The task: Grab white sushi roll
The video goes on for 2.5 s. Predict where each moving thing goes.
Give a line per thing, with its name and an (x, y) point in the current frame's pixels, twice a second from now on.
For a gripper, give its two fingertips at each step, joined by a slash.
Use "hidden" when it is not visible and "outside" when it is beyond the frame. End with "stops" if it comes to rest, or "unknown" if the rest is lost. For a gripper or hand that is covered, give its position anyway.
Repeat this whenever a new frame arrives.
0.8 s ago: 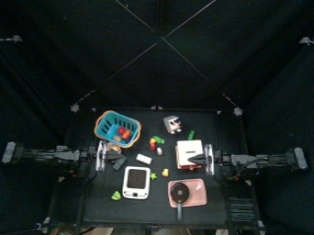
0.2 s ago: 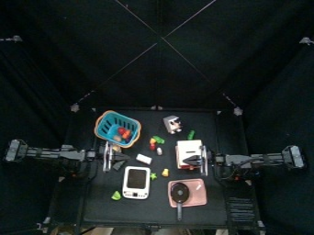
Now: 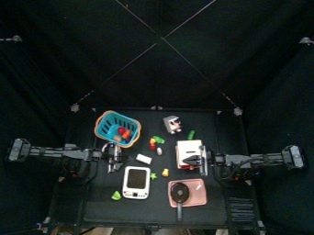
robot's left gripper: (131, 160)/(131, 160) (136, 153)/(135, 162) (140, 151)/(139, 163) (145, 152)/(143, 163) stops

